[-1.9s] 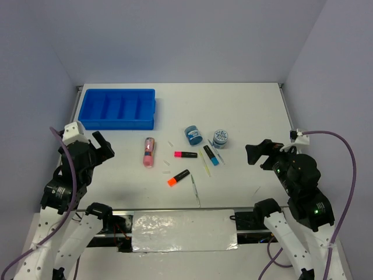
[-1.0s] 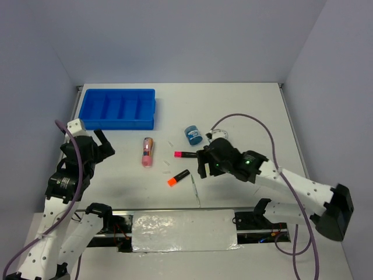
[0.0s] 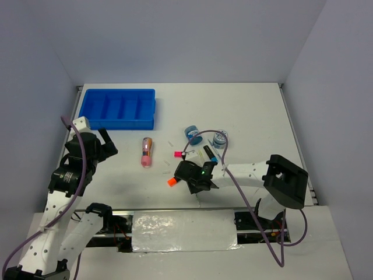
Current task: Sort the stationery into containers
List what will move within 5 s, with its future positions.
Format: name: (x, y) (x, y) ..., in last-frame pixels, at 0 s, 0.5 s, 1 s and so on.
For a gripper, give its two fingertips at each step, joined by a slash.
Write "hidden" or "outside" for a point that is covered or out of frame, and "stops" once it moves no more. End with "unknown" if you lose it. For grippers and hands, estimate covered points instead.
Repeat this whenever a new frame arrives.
thin green pen: (195, 190) (196, 189) (208, 179) (220, 177) (223, 179) (222, 179) (221, 180) (221, 180) (215, 180) (198, 179) (188, 178)
clear pen cap: (167, 163) (167, 163) (167, 163) (167, 163) (167, 163) hidden hidden hidden hidden hidden (183, 142)
robot's left gripper: (91, 151)/(112, 143) (91, 151)/(111, 143) (123, 153)/(142, 145) (152, 153)/(169, 144) (159, 159)/(173, 152) (162, 164)/(172, 159) (162, 166)/(169, 162) (165, 164)/(167, 163) (169, 150)/(171, 149) (175, 143)/(177, 143) (182, 143)/(183, 143)
robot's right gripper: (193, 188)/(198, 186) (195, 187)/(196, 187) (207, 173)/(209, 173) (220, 172)/(221, 172) (222, 175)/(223, 175) (221, 176)/(222, 175) (220, 176)/(222, 176) (220, 176)/(221, 176) (215, 174)/(216, 174) (193, 176)/(194, 175) (186, 175)/(187, 175)

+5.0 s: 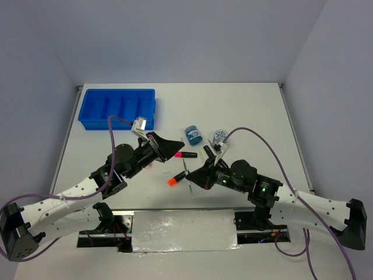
thin green pen: (188, 178) (190, 174) (190, 172) (190, 172) (190, 171) (190, 171) (189, 170) stops
robot's right gripper: (186, 175)/(187, 175) (188, 171)/(189, 171) (189, 169)/(189, 169) (189, 168)/(189, 167) (189, 168)/(189, 167) (188, 168)/(189, 167) (188, 166)/(189, 166) (186, 169)/(187, 168) stops

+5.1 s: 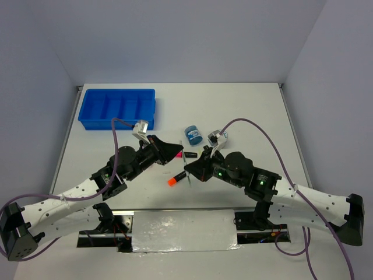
thin green pen: (186, 169) (186, 166) (186, 161) (186, 159) (188, 162) (188, 164) (187, 165) (187, 164) (187, 155) stops
robot's left gripper: (181, 146)/(182, 146) (182, 146)/(183, 146) (182, 144)/(185, 145) (185, 145)/(187, 146) (190, 150)/(191, 151) (187, 149)/(192, 154) (185, 143)/(192, 149) (189, 147)/(189, 147) (187, 137)/(188, 138) (190, 135)/(190, 136) (186, 141)/(189, 142)
robot's right gripper: (185, 166)/(186, 166) (184, 162)/(185, 162) (184, 156)/(185, 156) (184, 156)/(185, 155) (181, 158)/(181, 158) (179, 160)/(180, 159) (179, 162)/(180, 160) (179, 163)/(180, 162) (178, 151)/(180, 150) (181, 149)/(182, 147) (178, 150)/(179, 149)

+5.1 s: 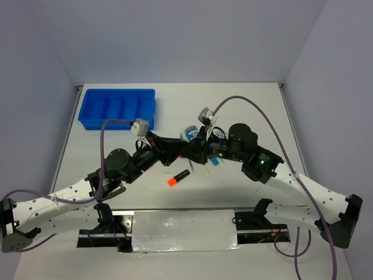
thin green pen: (188, 153) (184, 154) (166, 132) (144, 102) (146, 99) (149, 110) stops
clear pen cap: (182, 138) (180, 139) (174, 131) hidden hidden (151, 103) stops
robot's left gripper: (186, 141)/(189, 143) (184, 143)/(185, 144) (164, 116)/(166, 116) (143, 86)/(145, 86) (143, 89)/(149, 90) (132, 88)/(150, 87) (112, 133)/(133, 129) (110, 148)/(130, 145) (110, 149)/(131, 146) (110, 149)/(131, 146) (127, 146)/(146, 142)
robot's right gripper: (178, 151)/(178, 149) (174, 160)/(179, 151) (187, 157)/(200, 146) (196, 158)/(209, 148) (198, 159)/(211, 148) (200, 155)/(216, 149) (206, 162)/(216, 159) (204, 162)/(211, 160) (202, 163)/(208, 161) (202, 163)/(204, 163) (206, 155)/(208, 155)

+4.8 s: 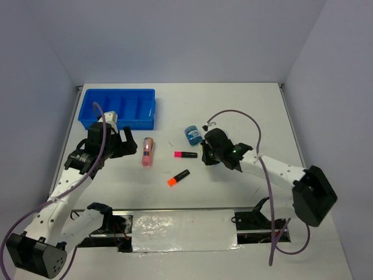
thin yellow pen: (204, 157) (215, 157) (219, 160) (219, 161) (218, 163) (204, 168) (190, 166) (183, 161) (184, 159) stops
clear pen cap: (171, 143) (171, 143) (171, 143) (171, 143) (170, 144) (175, 128) (178, 126) (179, 130) (179, 132) stops
robot's left gripper: (117, 148)/(136, 145) (151, 137)/(169, 132) (163, 142)/(173, 138) (165, 144)/(172, 141) (168, 144)/(170, 144) (175, 130)/(177, 129) (179, 129)/(180, 129) (178, 129)/(179, 129) (179, 132)/(180, 132) stops
robot's right gripper: (203, 159)/(205, 158) (215, 154)/(216, 154) (219, 162)/(221, 162) (218, 162)/(219, 162) (217, 163)/(218, 163) (203, 171)/(204, 170) (183, 169)/(184, 168) (183, 161)/(184, 161) (183, 160)/(184, 159) stops

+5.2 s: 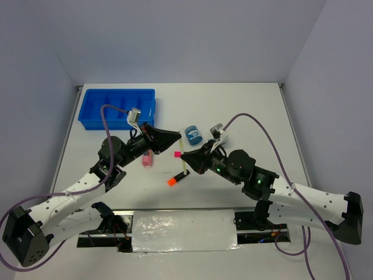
thin yellow pen: (183, 155) (179, 150) (180, 153) (180, 153) (178, 152) (176, 147) (175, 141) (174, 141) (171, 142) (161, 128) (143, 97)
clear pen cap: (180, 135) (175, 132) (178, 136) (178, 136) hidden hidden hidden (168, 124) (168, 125) (168, 125) hidden
robot's left gripper: (180, 134)/(181, 135) (181, 137)/(183, 140) (185, 144)/(185, 145) (181, 135)/(186, 143) (176, 124)/(182, 129) (179, 127)/(179, 127) (175, 119)/(175, 119) (175, 121)/(176, 122) (179, 131)/(181, 132) (159, 112)/(162, 113) (143, 86)/(145, 86)
robot's right gripper: (182, 154)/(183, 154) (178, 151)/(179, 150) (171, 157)/(177, 152) (171, 156)/(172, 155) (170, 156)/(171, 155) (168, 150)/(170, 149) (166, 143)/(168, 142) (168, 148)/(169, 147) (164, 149)/(165, 148) (187, 146)/(203, 141) (199, 150)/(215, 145)

